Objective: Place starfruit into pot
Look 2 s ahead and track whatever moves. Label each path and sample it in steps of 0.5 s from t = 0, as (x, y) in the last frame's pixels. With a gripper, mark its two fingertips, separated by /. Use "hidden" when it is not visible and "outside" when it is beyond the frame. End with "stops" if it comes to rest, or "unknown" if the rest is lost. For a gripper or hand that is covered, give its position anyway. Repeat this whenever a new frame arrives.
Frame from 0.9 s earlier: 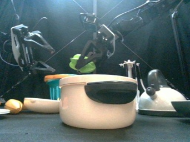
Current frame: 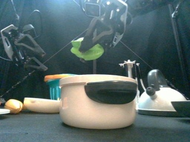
green starfruit: (87, 50) (94, 68) (95, 70) (96, 71) (97, 72)
robot's right gripper: (84, 41)/(85, 55) (89, 71)/(89, 82) (89, 72)/(89, 83) (90, 74)/(91, 86) (91, 72)/(91, 86)

